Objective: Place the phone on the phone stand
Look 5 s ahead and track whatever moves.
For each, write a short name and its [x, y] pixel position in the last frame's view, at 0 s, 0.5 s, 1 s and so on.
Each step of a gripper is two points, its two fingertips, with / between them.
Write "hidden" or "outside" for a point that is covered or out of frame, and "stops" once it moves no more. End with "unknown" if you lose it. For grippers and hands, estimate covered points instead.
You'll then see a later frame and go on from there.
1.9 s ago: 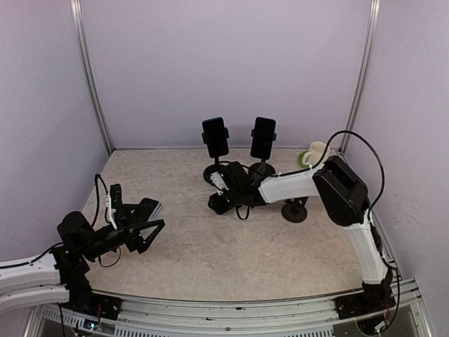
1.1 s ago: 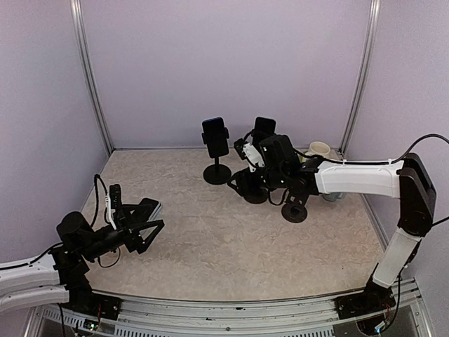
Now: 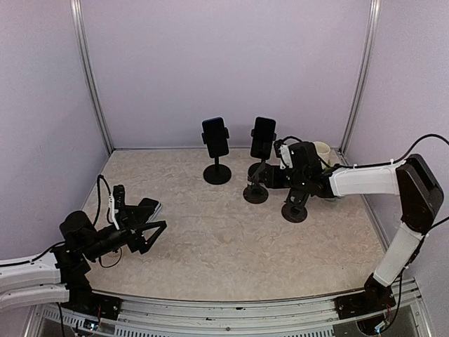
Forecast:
black phone stand with round base: [256, 185] [256, 185] [253, 185] [251, 185] [237, 190] [223, 195] [213, 202] [211, 211] [210, 216] stops
robot's left gripper: [154, 208]/[165, 223] [153, 207]/[164, 222] [153, 207]/[164, 222] [153, 207]/[164, 222] [149, 204]/[163, 218] [139, 200]/[158, 206] [126, 202]/[148, 201] [121, 202]/[146, 197] [126, 205]/[151, 202] [131, 205]/[156, 204] [133, 201]/[157, 202]
robot's right gripper: [260, 175]/[271, 175] [259, 173]/[266, 173] [261, 173]/[263, 173] [259, 173]/[259, 173] [249, 177]/[249, 177] [231, 176]/[231, 176] [221, 185]/[221, 185] [218, 196]/[218, 196] [217, 199]/[217, 198] [216, 202]/[219, 198] [217, 206]/[223, 199]

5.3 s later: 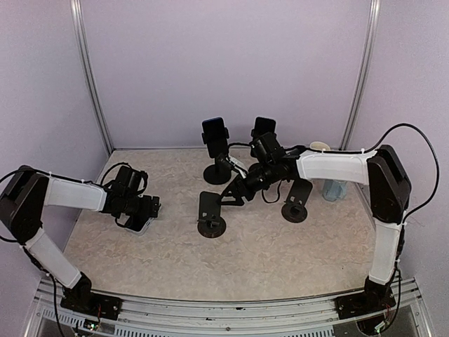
black phone in pale case: [144, 213] [144, 213] [144, 213] [143, 213] [144, 210] [146, 206] [149, 202] [158, 202] [171, 202] [184, 197] [196, 194]
robot's left gripper: [134, 204]/[158, 207] [135, 204]/[158, 206] [138, 205]/[159, 208] [139, 205]/[158, 208] [136, 194]/[155, 194] [134, 189]/[153, 188] [139, 188]/[159, 187] [148, 188]/[169, 189] [161, 187]/[184, 188] [174, 182]/[198, 183] [185, 181]/[208, 183]
robot's right gripper: [217, 203]/[224, 195] [218, 202]/[226, 193] [217, 203]/[227, 192] [218, 202]/[228, 191] [221, 203]/[231, 192] [222, 201]/[232, 190] [224, 202]/[235, 192] [229, 200]/[242, 190] [233, 200]/[248, 190] [239, 207]/[254, 198] [242, 215]/[257, 205]

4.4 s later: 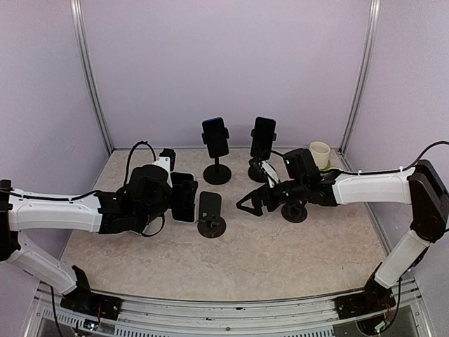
black phone in pale case: [183, 197] [195, 195] [205, 194] [210, 196] [212, 195] [211, 197] stops
robot's left gripper: [172, 183]/[196, 184] [183, 181]/[206, 183] [192, 178]/[217, 181] [198, 180]/[222, 183] [199, 181]/[224, 184] [198, 183]/[223, 186] [198, 185]/[223, 188] [199, 185]/[224, 188] [196, 186]/[227, 188] [193, 183]/[225, 184] [190, 192]/[221, 191]
robot's right gripper: [238, 205]/[253, 196] [241, 214]/[256, 205] stops

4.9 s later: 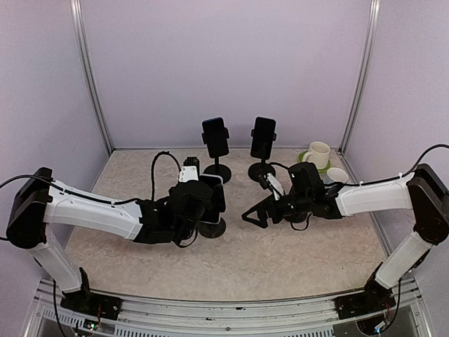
black phone in pale case: [210, 199] [210, 199] [209, 199] [209, 198] [210, 197] [210, 197] [203, 191] [201, 188] [194, 180] [170, 176] [147, 188]
robot's left gripper: [189, 188]/[221, 187] [191, 202]/[222, 202] [195, 209]/[223, 210] [196, 207]/[222, 208] [197, 208]/[224, 210] [199, 206]/[222, 208] [195, 202]/[218, 205] [190, 196]/[213, 198] [192, 190]/[216, 191] [167, 183]/[192, 181] [144, 197]/[167, 194]
robot's right gripper: [243, 216]/[258, 206] [243, 216]/[258, 206] [243, 216]/[258, 206] [243, 217]/[258, 206] [243, 217]/[258, 206] [243, 217]/[258, 206] [243, 217]/[258, 207] [243, 217]/[258, 207] [242, 218]/[257, 207] [217, 209]/[226, 199] [207, 202]/[208, 200]

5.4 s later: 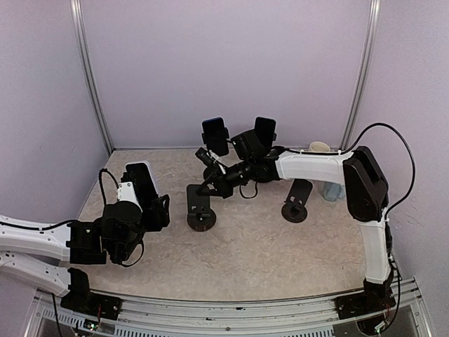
black phone stand with round base: [200, 209] [189, 198] [181, 190] [182, 192] [185, 191] [185, 191] [185, 191] [185, 191] hidden hidden [185, 191]
black phone in pale case: [144, 191] [142, 194] [140, 197] [143, 198] [144, 199] [152, 189] [162, 176] [172, 172] [181, 182] [189, 193] [195, 196]
robot's left gripper: [143, 200]/[167, 197] [141, 202]/[164, 199] [140, 206]/[164, 204] [143, 207]/[166, 205] [143, 208]/[167, 206] [142, 206]/[166, 204] [154, 183]/[176, 183] [166, 179]/[187, 183] [171, 182]/[192, 187] [184, 195]/[205, 205] [188, 198]/[210, 208]
robot's right gripper: [198, 193]/[198, 193] [180, 174]/[180, 174] [179, 179]/[179, 179] [180, 182]/[180, 181] [179, 185]/[183, 176] [182, 188]/[190, 171] [195, 183]/[205, 167] [219, 217]/[227, 201] [224, 221]/[232, 204] [208, 176]/[215, 167] [204, 181]/[211, 175]

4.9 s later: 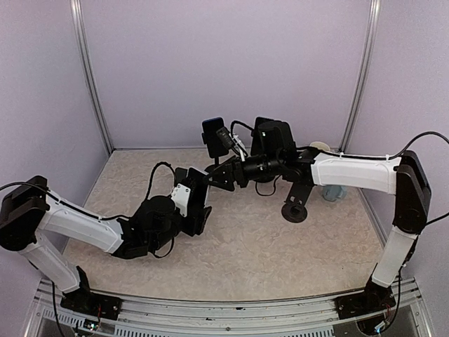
black phone in pale case: [195, 196] [195, 194] [196, 194] [182, 190] [175, 182] [177, 178] [179, 177] stops
robot's left gripper: [188, 198]/[210, 208] [186, 196]/[209, 206] [184, 195]/[209, 204] [175, 190]/[204, 199] [147, 196]/[175, 195] [137, 204]/[165, 201] [137, 209]/[164, 206] [137, 211]/[164, 208] stops
robot's right gripper: [204, 181]/[211, 174] [202, 186]/[206, 183] [203, 183]/[205, 182] [193, 180]/[194, 179] [180, 173]/[181, 172] [183, 170]/[184, 169] [187, 170]/[188, 168] [187, 169]/[188, 167] [186, 169]/[188, 168] [186, 169]/[187, 167] [184, 167]/[187, 163]

